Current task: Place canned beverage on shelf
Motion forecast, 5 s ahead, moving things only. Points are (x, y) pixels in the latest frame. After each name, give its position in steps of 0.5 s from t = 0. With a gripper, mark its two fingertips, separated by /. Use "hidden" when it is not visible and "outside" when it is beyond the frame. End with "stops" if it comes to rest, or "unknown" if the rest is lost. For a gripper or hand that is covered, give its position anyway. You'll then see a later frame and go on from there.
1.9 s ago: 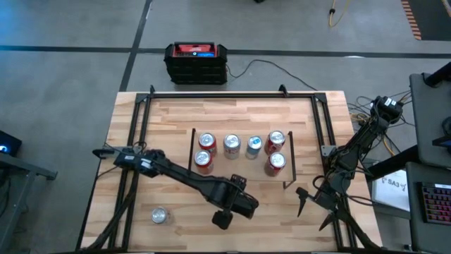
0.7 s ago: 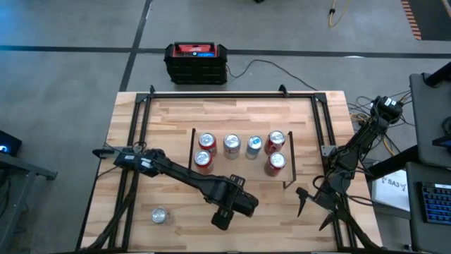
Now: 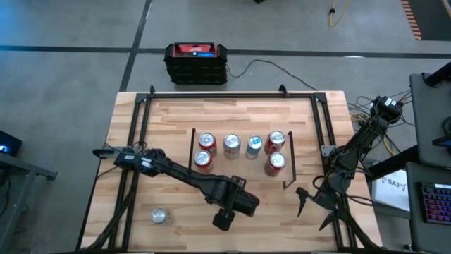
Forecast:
robot's left gripper: (233, 211)/(238, 200) (232, 214)/(237, 201) (235, 216)/(243, 203) (231, 216)/(245, 210) (230, 212)/(244, 212) (222, 205)/(236, 209) (220, 197)/(233, 204) (221, 196)/(232, 200) (217, 207)/(229, 201) (218, 213)/(225, 202) (218, 214)/(225, 202)

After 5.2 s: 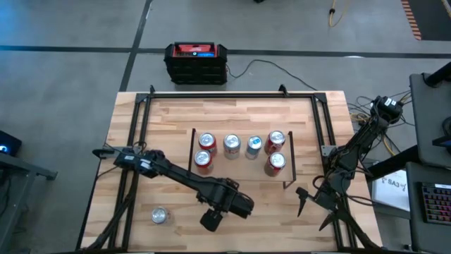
robot's left gripper: (218, 214)/(225, 202) (217, 217)/(223, 203) (216, 215)/(223, 201) (216, 216)/(230, 200) (214, 237)/(232, 226) (207, 253)/(227, 252) (216, 237)/(234, 240) (213, 222)/(230, 229) (215, 225)/(231, 237) (213, 208)/(228, 221) (216, 213)/(231, 228)

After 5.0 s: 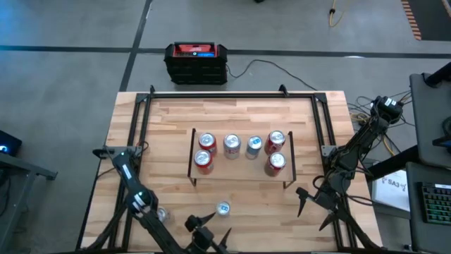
slim silver can with blue tab: (223, 209) (225, 207) (227, 206) (227, 206) (226, 210) (225, 217) (224, 216) (231, 196) (241, 184) (248, 172) (251, 167)
robot's left gripper: (216, 213)/(231, 228) (220, 208)/(235, 221) (223, 199)/(239, 210) (222, 196)/(237, 207) (227, 201)/(235, 208) (227, 206)/(235, 214) (227, 207)/(235, 215) (231, 187)/(242, 197) (240, 174)/(251, 183) (246, 163)/(257, 171) (248, 158)/(259, 166)

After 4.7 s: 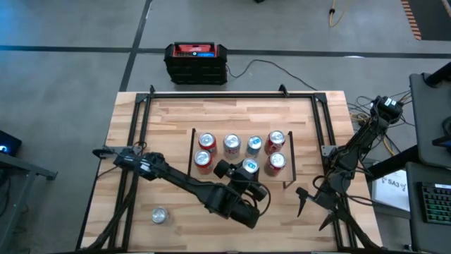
robot's left gripper: (247, 159)/(258, 167) (249, 158)/(260, 166) (250, 156)/(261, 164) (251, 155)/(262, 162) (249, 154)/(264, 163) (247, 153)/(265, 165) (245, 163)/(263, 176) (234, 192)/(251, 207) (195, 222)/(215, 229) (175, 214)/(194, 216) (152, 220)/(172, 216)

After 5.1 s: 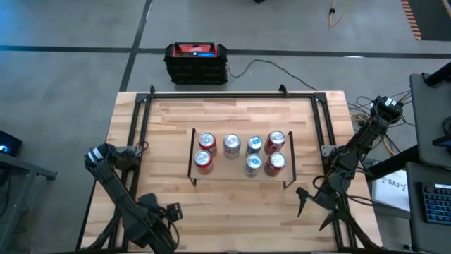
robot's left gripper: (149, 220)/(169, 214) (148, 230)/(166, 216) (151, 221)/(168, 208) (154, 223)/(170, 210) (156, 223)/(168, 213) (160, 216)/(175, 219) (185, 211)/(195, 222) (194, 209)/(203, 222) (205, 206)/(214, 220) (215, 205)/(224, 219) (219, 204)/(228, 217)

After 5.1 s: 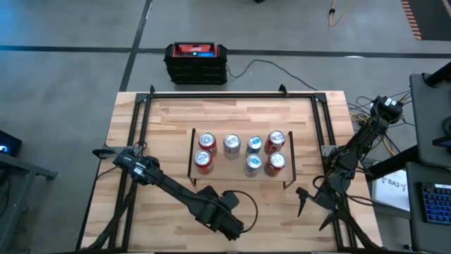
robot's left gripper: (220, 204)/(229, 217) (221, 204)/(230, 217) (217, 203)/(230, 217) (215, 203)/(233, 215) (209, 208)/(227, 219) (211, 213)/(228, 225) (218, 213)/(234, 227) (220, 207)/(236, 219) (223, 201)/(239, 212) (225, 201)/(236, 210) (224, 202)/(235, 210)

